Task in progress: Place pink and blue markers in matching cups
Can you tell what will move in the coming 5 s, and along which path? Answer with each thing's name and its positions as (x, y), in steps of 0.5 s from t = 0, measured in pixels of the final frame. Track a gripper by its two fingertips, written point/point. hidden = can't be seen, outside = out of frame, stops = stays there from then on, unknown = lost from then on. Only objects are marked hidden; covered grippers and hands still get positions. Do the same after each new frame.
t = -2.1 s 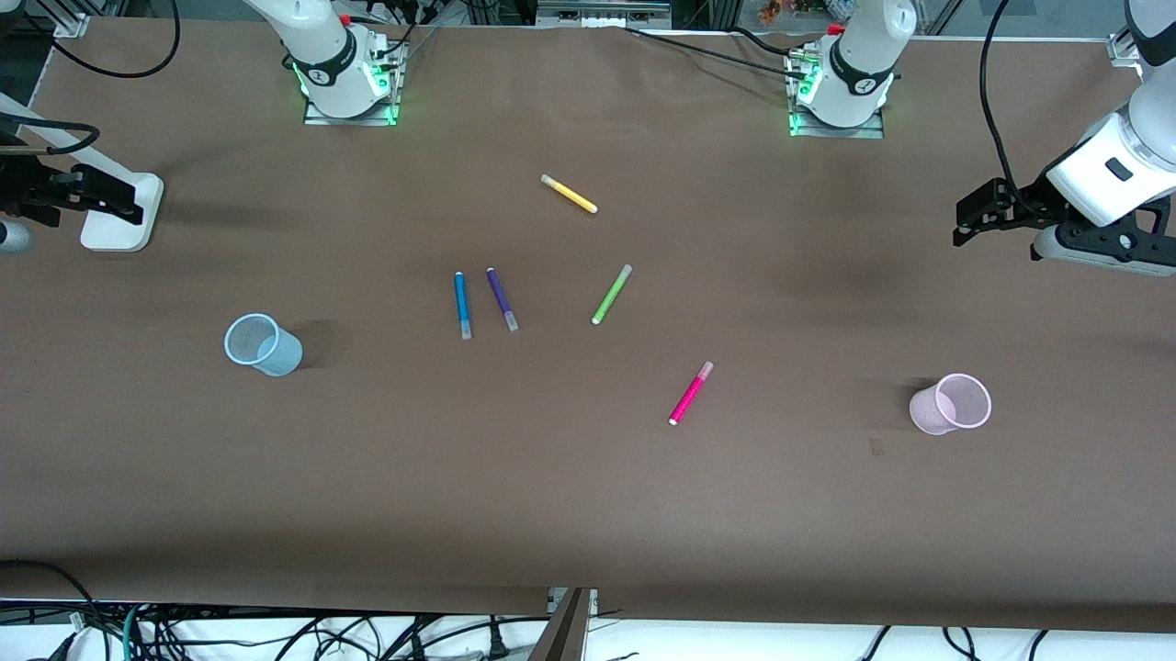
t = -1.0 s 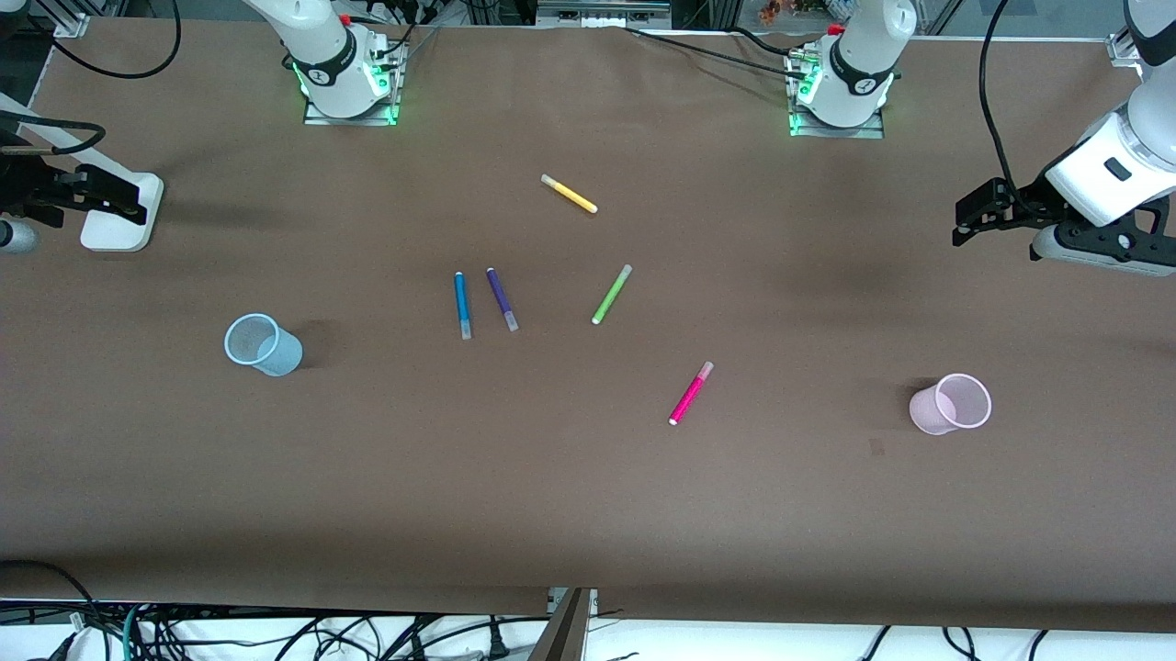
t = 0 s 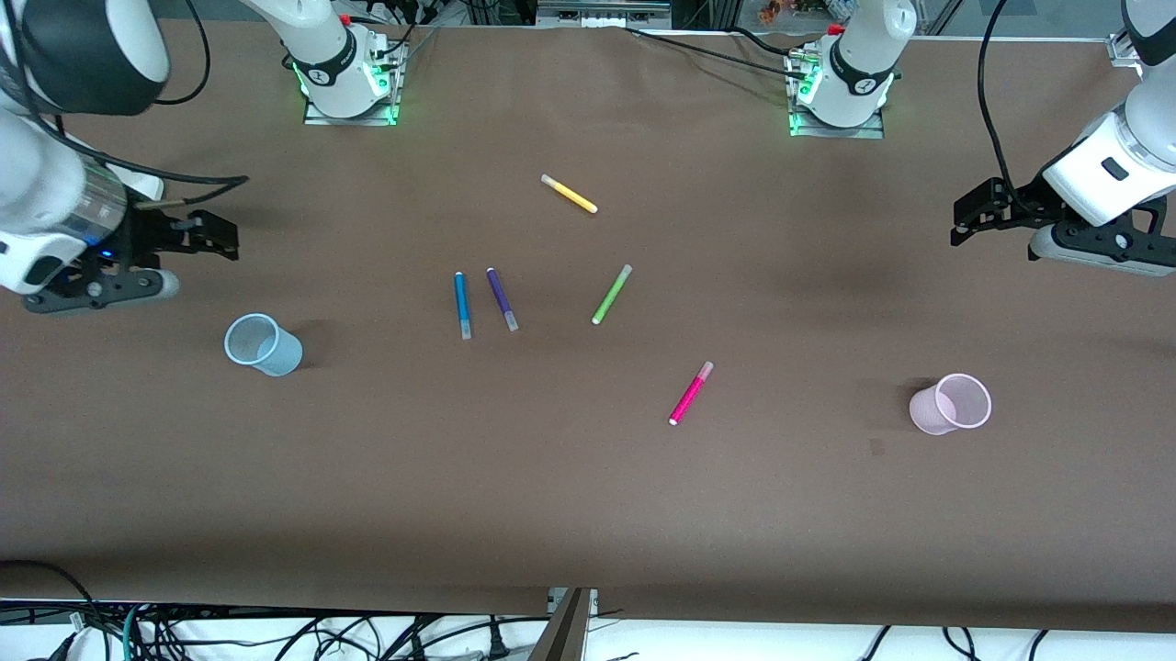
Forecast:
blue marker: (463, 305) (463, 305) (463, 305) (463, 305) (463, 305) (463, 305) (463, 305) (463, 305) (461, 308) (376, 317) (305, 326)
pink marker: (691, 393) (691, 393) (691, 393) (691, 393) (691, 393) (693, 395) (697, 400) (702, 404) (712, 411) (826, 387) (926, 378)
robot's left gripper: (955, 239)/(1026, 253) (939, 247)/(1010, 263) (844, 300)/(907, 323) (755, 347)/(806, 371) (717, 361)/(763, 387) (699, 363)/(743, 387) (688, 368)/(729, 388) (697, 377)/(718, 387) (713, 386)/(721, 390) (827, 358)/(836, 362) (964, 338)/(974, 344)
robot's right gripper: (159, 265)/(230, 254) (250, 319)/(315, 306) (323, 346)/(380, 332) (387, 357)/(438, 343) (416, 352)/(466, 345) (435, 341)/(483, 338) (436, 333)/(482, 331) (454, 332)/(466, 332) (456, 337)/(464, 336) (384, 350)/(392, 345) (330, 356)/(336, 347)

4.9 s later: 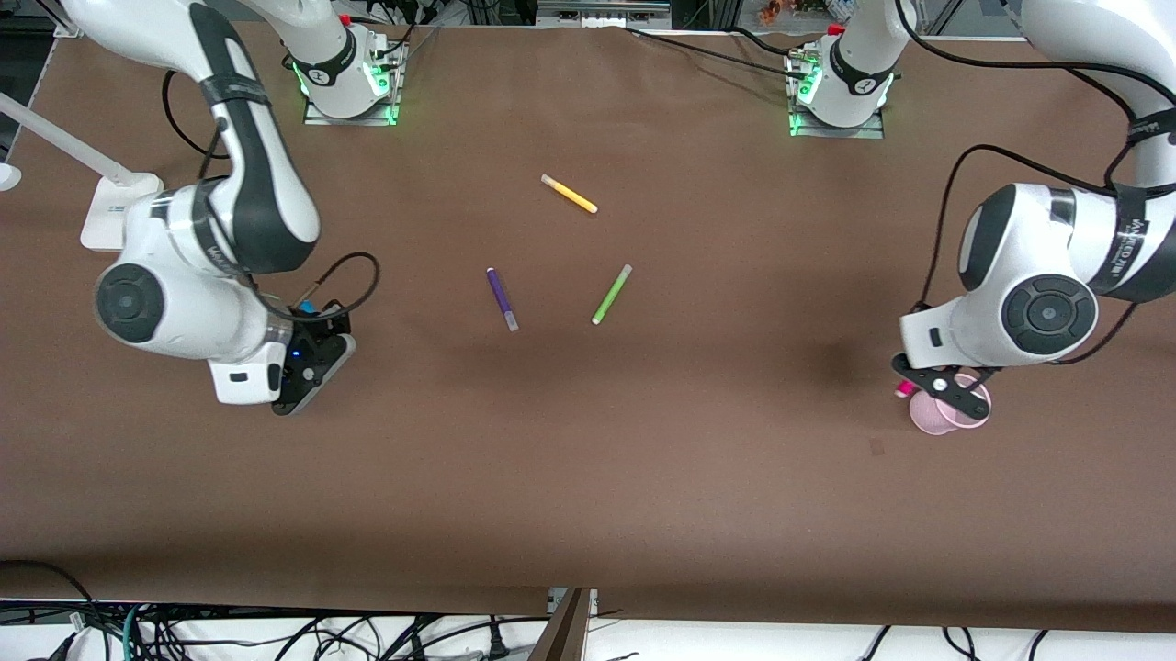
blue marker: (314, 325) (274, 331) (264, 335) (260, 336) (256, 336) (261, 341) stops
pink marker: (926, 378) hidden hidden hidden hidden hidden (954, 400) stops
robot's left gripper: (934, 337)/(943, 342) (1056, 358)/(1066, 365) (1026, 372)/(1034, 380) (1014, 374)/(1021, 383) (997, 361)/(1029, 399) (961, 339)/(1022, 377) (940, 311)/(1011, 333) (974, 250)/(1051, 268) (983, 242)/(1061, 258) (985, 270)/(1060, 284) (984, 277)/(1058, 291)
robot's right gripper: (339, 353)/(346, 346) (287, 351)/(291, 342) (279, 343)/(280, 333) (266, 338)/(266, 328) (260, 338)/(260, 328) (258, 352)/(258, 319) (211, 362)/(220, 308) (172, 347)/(204, 307) (131, 289)/(193, 272) (97, 199)/(169, 192) (71, 169)/(148, 164)

